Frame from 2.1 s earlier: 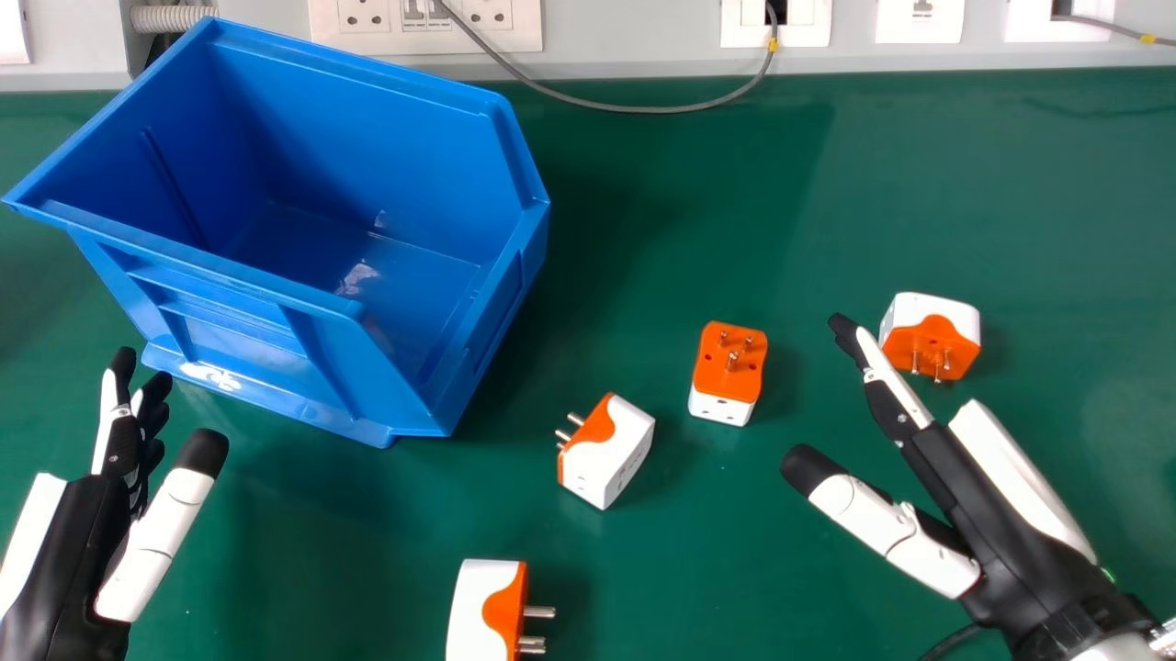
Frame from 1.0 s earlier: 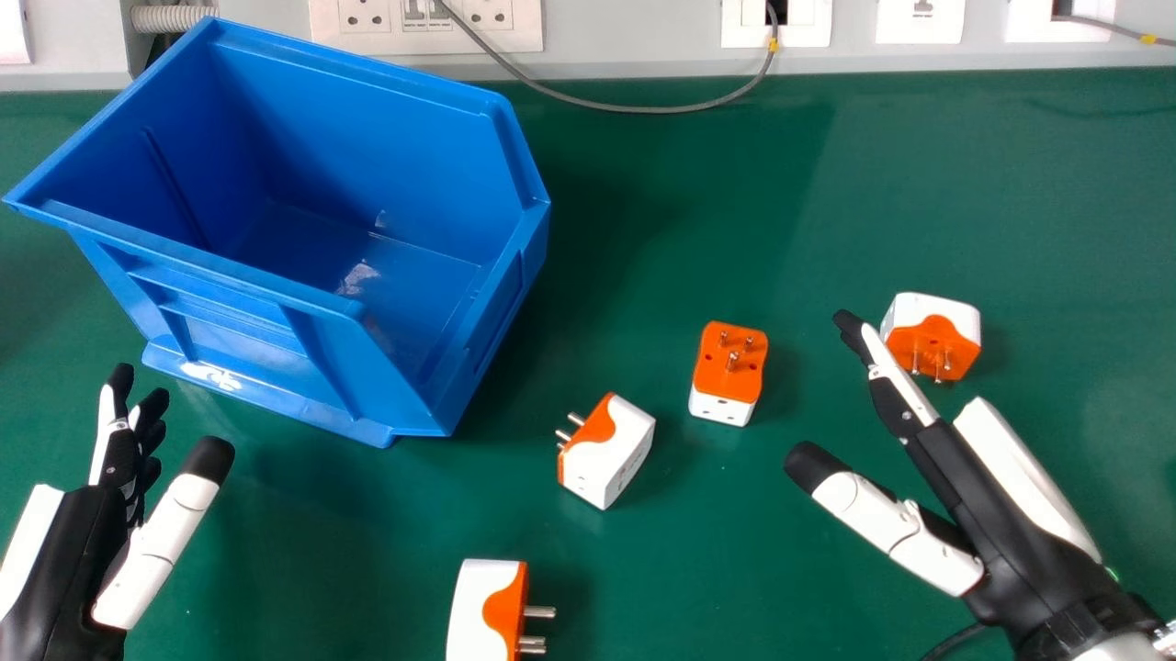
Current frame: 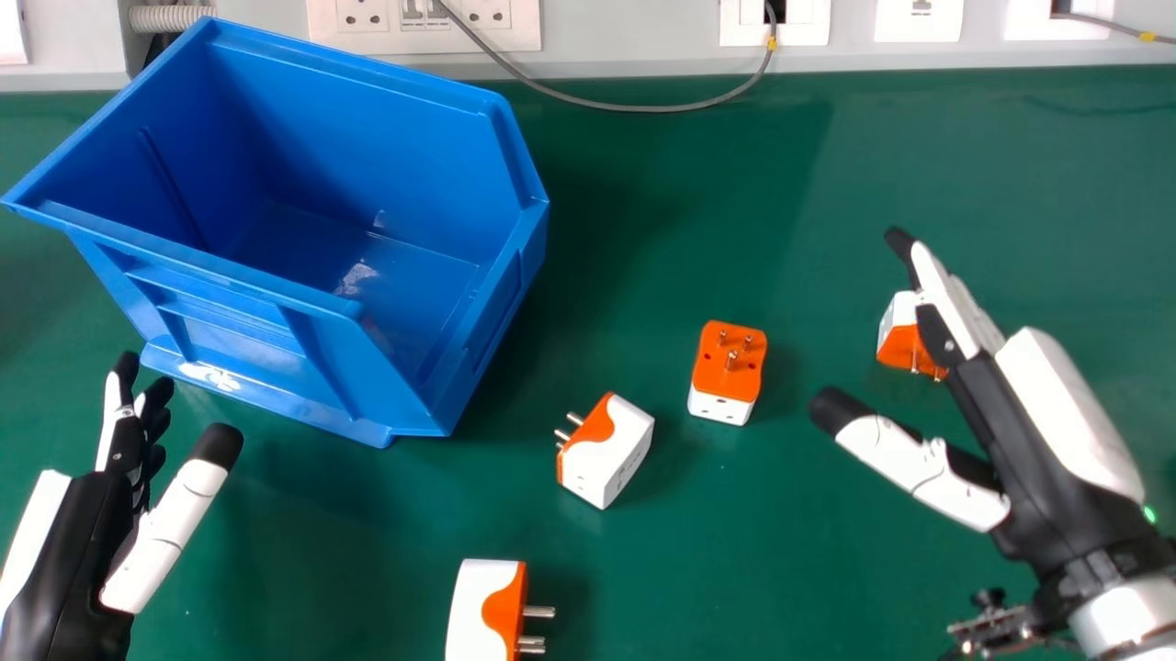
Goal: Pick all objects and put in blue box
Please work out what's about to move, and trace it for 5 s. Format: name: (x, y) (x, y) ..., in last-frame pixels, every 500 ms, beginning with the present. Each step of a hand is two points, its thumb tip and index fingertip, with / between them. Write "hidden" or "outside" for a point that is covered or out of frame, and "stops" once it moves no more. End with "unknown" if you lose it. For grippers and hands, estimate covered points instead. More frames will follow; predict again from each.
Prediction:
left robot hand: (226, 432)/(129, 358) (237, 425)/(139, 349) (243, 421)/(146, 346) (247, 419)/(147, 342) (248, 418)/(145, 345) (248, 418)/(143, 346) (246, 422)/(142, 349) (243, 423)/(140, 350) (237, 427)/(133, 352) (228, 431)/(122, 353) (219, 435)/(110, 354)
right robot hand: (818, 402)/(893, 235) (830, 373)/(919, 203) (851, 345)/(945, 183) (858, 352)/(935, 200) (876, 363)/(936, 221) (899, 386)/(947, 239) (910, 393)/(947, 234) (902, 391)/(932, 229) (893, 394)/(918, 237) (892, 401)/(914, 249) (891, 408)/(910, 261)

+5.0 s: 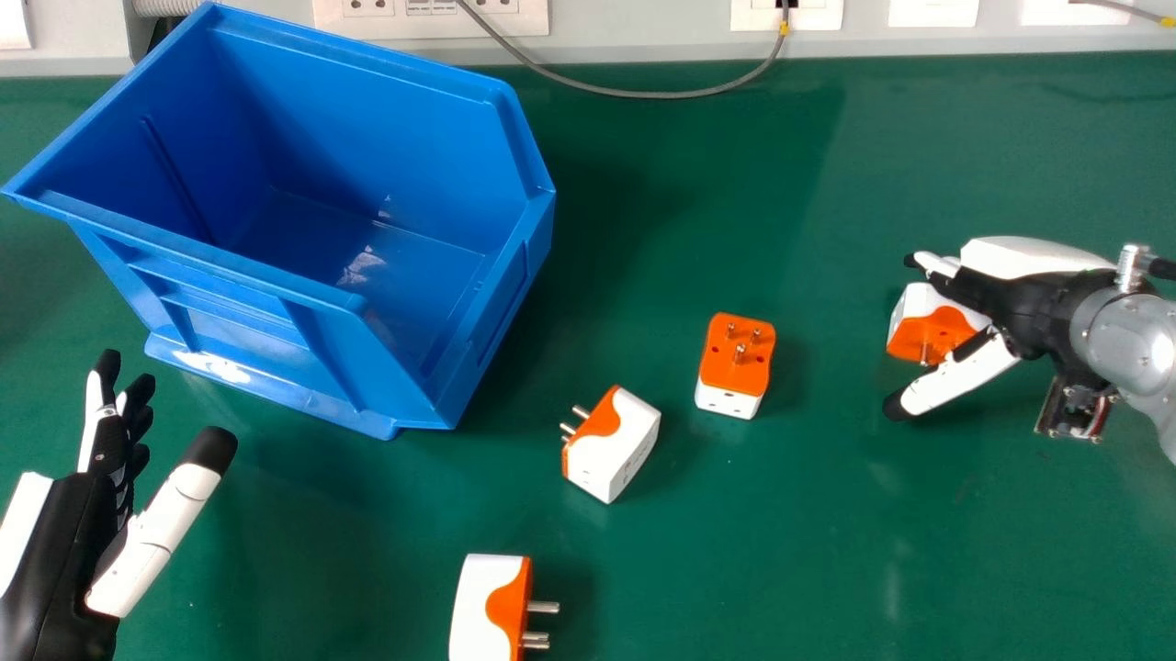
white and orange plug adapter: (935, 330) (937, 325) (937, 325) (937, 325) (937, 325) (937, 325) (938, 328) (939, 335) (942, 343) (932, 308) (918, 263)
left robot hand: (219, 435)/(110, 354) (214, 445)/(103, 364) (207, 449)/(96, 368) (202, 452)/(90, 369) (198, 455)/(88, 371) (191, 459)/(84, 374) (189, 461)/(82, 376) (189, 462)/(81, 376) (189, 463)/(82, 375) (192, 457)/(86, 370) (195, 449)/(90, 364)
right robot hand: (891, 408)/(910, 261) (900, 401)/(919, 256) (908, 402)/(926, 259) (910, 402)/(925, 260) (911, 400)/(923, 268) (915, 393)/(925, 274) (925, 389)/(932, 276) (940, 397)/(945, 291) (951, 406)/(948, 301) (936, 374)/(935, 264) (915, 332)/(919, 216)

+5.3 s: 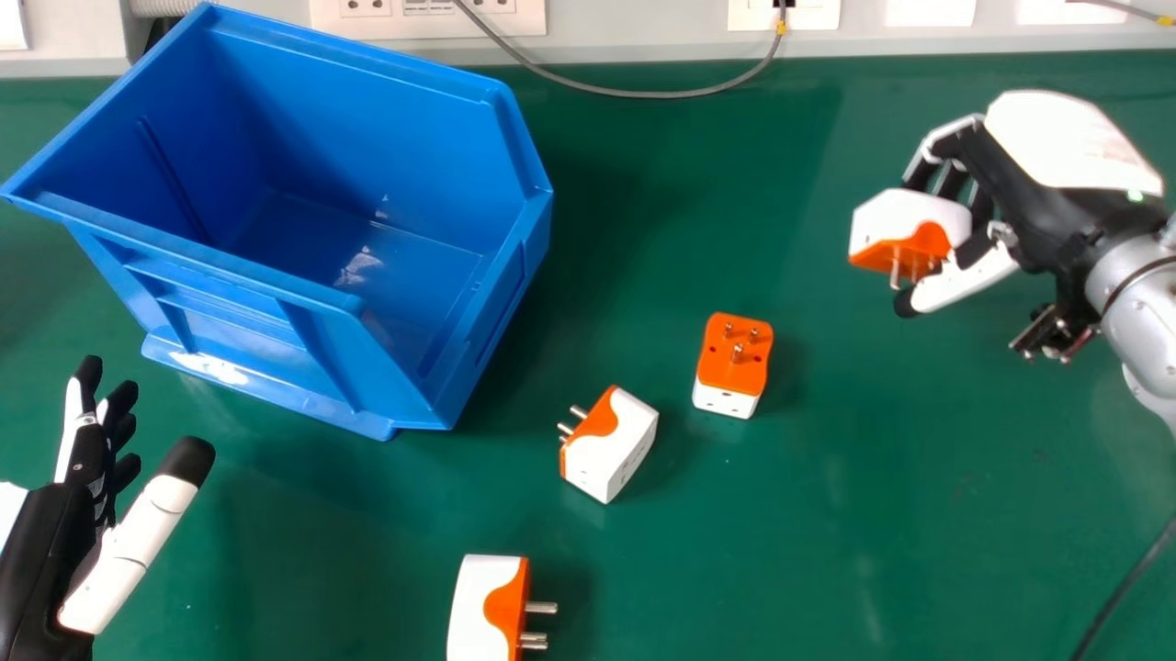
white and orange plug adapter: (910, 235) (807, 171) (642, 187) (533, 201) (441, 210) (372, 210) (355, 195) (365, 172) (356, 176) (306, 260) (276, 279)
left robot hand: (197, 444)/(92, 360) (212, 420)/(107, 340) (224, 406)/(119, 330) (229, 406)/(122, 330) (233, 409)/(123, 333) (238, 413)/(126, 335) (244, 417)/(132, 338) (249, 421)/(137, 342) (259, 422)/(144, 345) (271, 427)/(153, 344) (279, 421)/(155, 336)
right robot hand: (902, 307)/(910, 187) (806, 252)/(797, 118) (654, 264)/(623, 132) (555, 274)/(516, 146) (472, 278)/(429, 153) (412, 276)/(365, 154) (399, 260)/(353, 140) (405, 241)/(368, 118) (396, 243)/(362, 118) (345, 247)/(321, 36) (333, 250)/(316, 20)

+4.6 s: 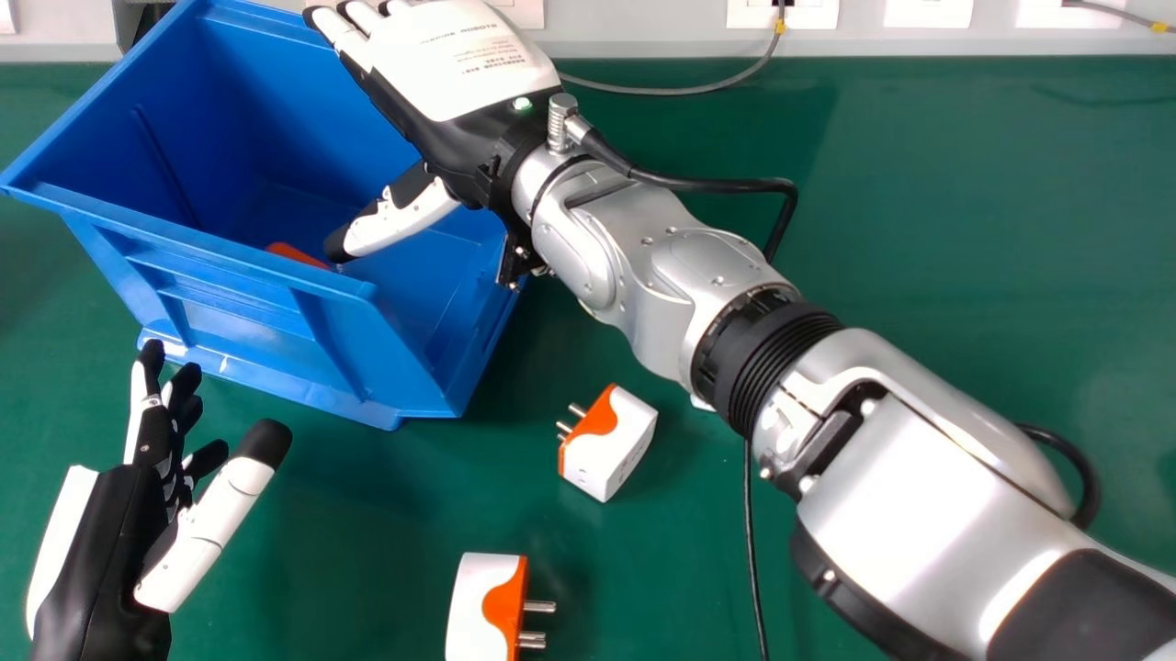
left robot hand: (274, 428)/(154, 343) (280, 419)/(155, 335) (286, 413)/(158, 330) (290, 407)/(161, 327) (288, 403)/(164, 323) (286, 398)/(167, 318) (282, 395)/(167, 317) (276, 396)/(162, 319) (272, 395)/(159, 318) stops
right robot hand: (333, 248)/(311, 15) (331, 249)/(315, 19) (301, 218)/(303, 11) (320, 191)/(349, 7) (469, 227)/(505, 26) (618, 263)/(661, 44) (713, 320)/(754, 101) (727, 409)/(749, 216) (718, 434)/(733, 263) (695, 426)/(712, 264) (689, 425)/(705, 269)

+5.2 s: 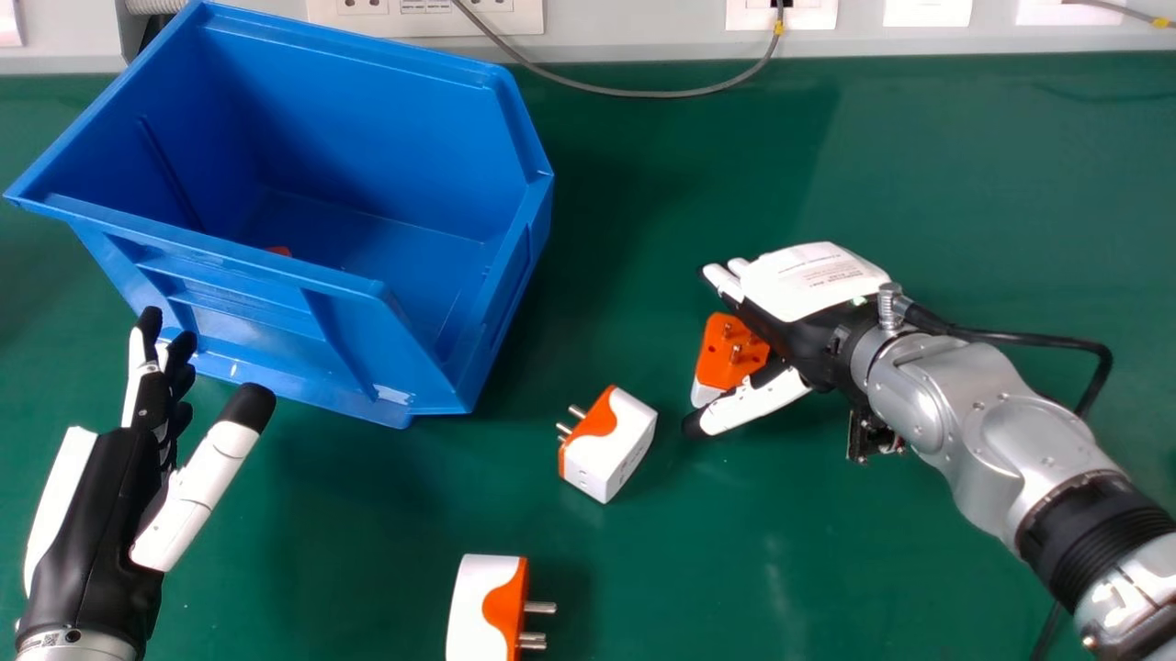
white and orange plug adapter: (733, 367) (733, 367) (734, 364) (733, 354) (733, 348) (734, 347) (705, 316) (640, 268) (542, 226) (425, 209) (351, 194)
left robot hand: (259, 391)/(151, 312) (255, 396)/(147, 317) (254, 397)/(146, 320) (254, 392)/(144, 315) (257, 387)/(146, 309) (258, 386)/(148, 308) (258, 387)/(148, 311) (251, 386)/(142, 315) (241, 384)/(130, 320) (234, 392)/(117, 331) (229, 415)/(111, 348)
right robot hand: (691, 426)/(706, 272) (704, 435)/(708, 275) (709, 429)/(704, 276) (725, 413)/(698, 286) (739, 408)/(704, 295) (745, 406)/(709, 296) (714, 384)/(681, 260) (646, 344)/(611, 203) (551, 308)/(506, 156) (443, 292)/(386, 140) (375, 274)/(311, 128)

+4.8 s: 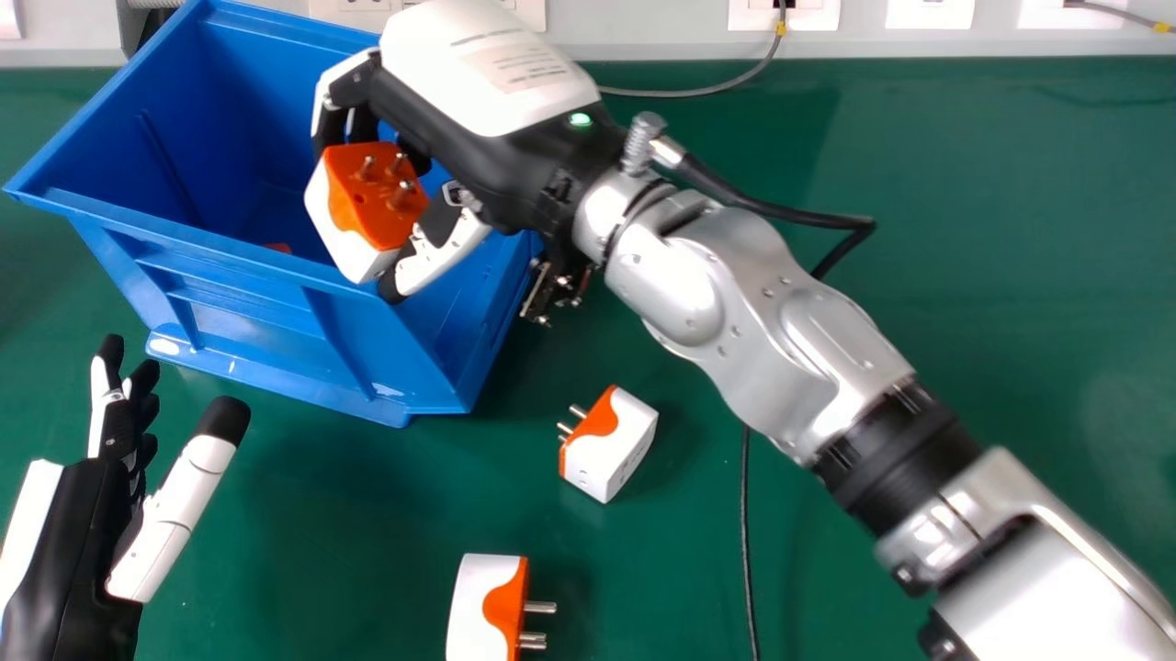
white and orange plug adapter: (367, 209) (332, 177) (352, 162) (363, 152) (368, 171) (368, 181) (369, 171) (340, 158) (379, 174) (367, 209) (355, 243)
blue plastic bin: (298, 215) (273, 186) (268, 177) stops
left robot hand: (232, 404)/(112, 340) (225, 427)/(111, 356) (227, 430)/(115, 357) (229, 427)/(119, 355) (225, 429)/(114, 357) (229, 428)/(115, 357) (232, 426)/(121, 354) (226, 428)/(118, 358) stops
right robot hand: (389, 290)/(327, 141) (357, 255)/(292, 112) (374, 236)/(313, 98) (388, 227)/(326, 87) (397, 245)/(330, 109) (400, 250)/(328, 120) (406, 235)/(325, 110) (384, 220)/(294, 99) (421, 233)/(331, 121) (414, 219)/(293, 68) (407, 205)/(256, 14)

